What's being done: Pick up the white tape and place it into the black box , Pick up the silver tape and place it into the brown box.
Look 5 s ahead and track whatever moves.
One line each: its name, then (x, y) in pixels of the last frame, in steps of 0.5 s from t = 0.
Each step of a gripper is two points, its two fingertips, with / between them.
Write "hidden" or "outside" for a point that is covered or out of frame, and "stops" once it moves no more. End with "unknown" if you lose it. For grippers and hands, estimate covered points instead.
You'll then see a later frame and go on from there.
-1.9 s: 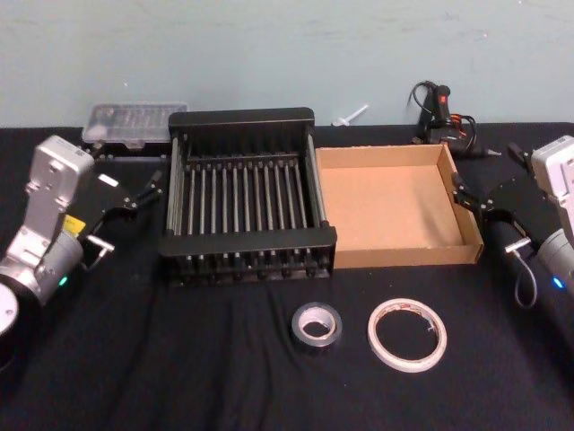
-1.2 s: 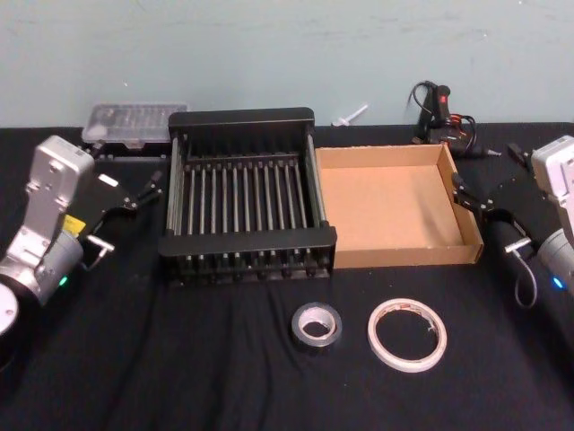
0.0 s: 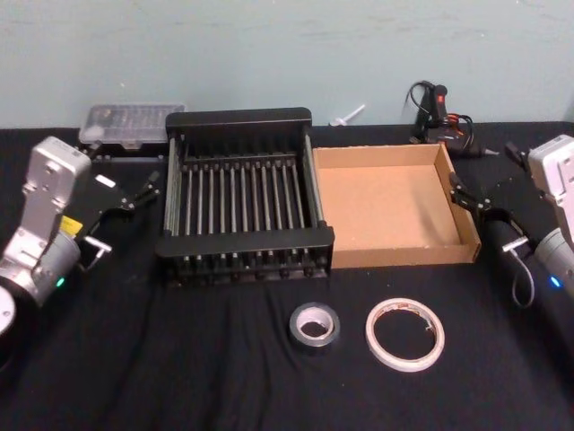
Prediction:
robot's right gripper: (459, 175)/(511, 150) (459, 175)/(511, 150) (459, 175)/(512, 150) (452, 202)/(504, 178) (435, 244)/(484, 216) (424, 290)/(470, 261) (423, 316)/(467, 288) (419, 329)/(462, 301) (415, 334)/(458, 307) (413, 338)/(455, 311) (414, 337)/(454, 311)

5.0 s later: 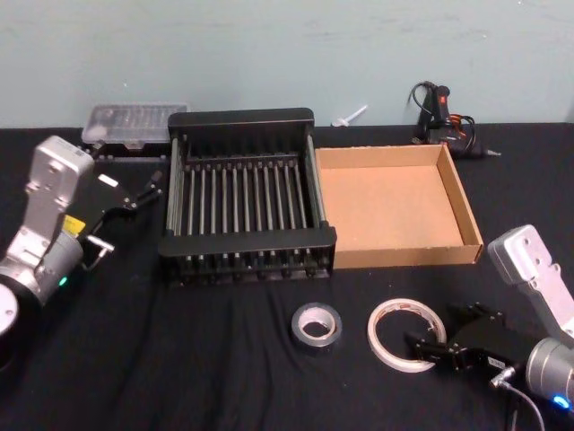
white tape roll: (406, 335) (406, 335) (411, 345) (415, 339) (424, 308) (417, 257) (373, 212) (330, 167) (295, 145) (273, 158) (257, 173)
robot's right gripper: (414, 337)/(454, 311) (423, 330)/(445, 317) (434, 326)/(439, 323) (434, 324)/(439, 321) (446, 287)/(451, 284) (463, 227)/(468, 223) (440, 163)/(445, 160) (370, 126)/(375, 123) (308, 116)/(313, 112) (283, 136)/(287, 132) (277, 145)/(281, 141)

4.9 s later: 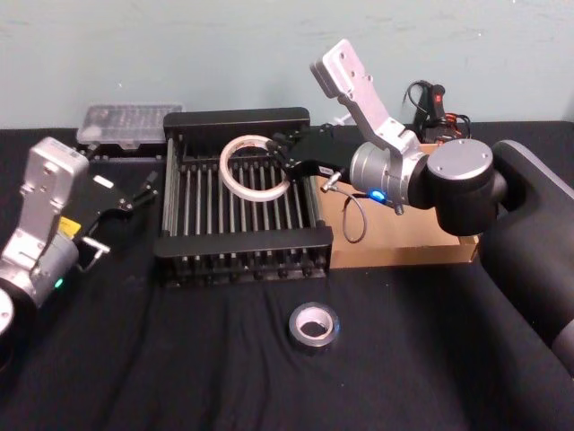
white tape roll: (256, 168) (261, 193) (264, 207) stops
robot's right gripper: (277, 145)/(281, 141) (276, 146)/(283, 140) (266, 152)/(289, 133) (260, 157)/(296, 128) (271, 150)/(308, 121) (316, 143)/(356, 112) (361, 200)/(400, 165) (361, 273)/(398, 237) (337, 302)/(372, 263) (322, 319)/(355, 279) (315, 320)/(348, 281)

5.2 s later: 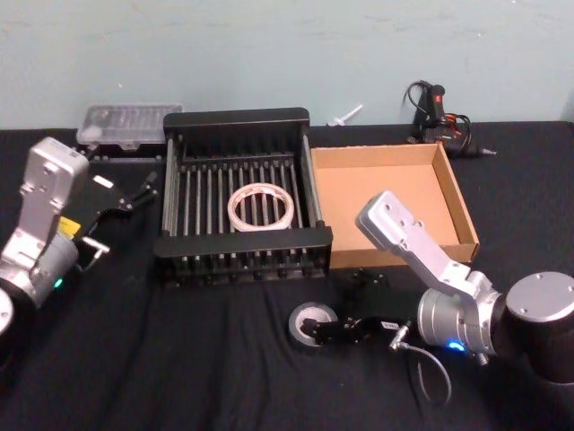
silver tape roll: (315, 328) (315, 328) (315, 328) (317, 326) (320, 321) (352, 302) (398, 251) (409, 190) (394, 159) (386, 166) (383, 171)
robot's right gripper: (313, 322)/(346, 283) (312, 324)/(345, 286) (316, 318)/(340, 290) (325, 309)/(334, 299) (328, 304)/(334, 298) (359, 287)/(365, 280) (414, 236)/(421, 231) (425, 172)/(433, 168) (407, 142)/(414, 139) (393, 157)/(400, 155) (392, 159)/(399, 157)

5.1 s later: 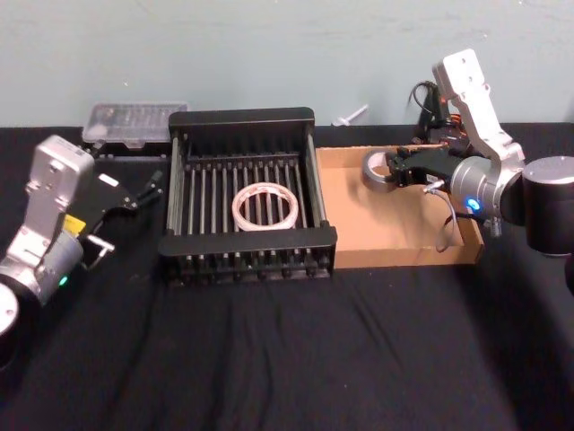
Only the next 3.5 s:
silver tape roll: (383, 171) (379, 192) stops
robot's right gripper: (392, 159)/(400, 156) (381, 162)/(408, 152) (373, 165)/(416, 150) (376, 163)/(419, 148) (398, 147)/(447, 129) (414, 154)/(466, 136) stops

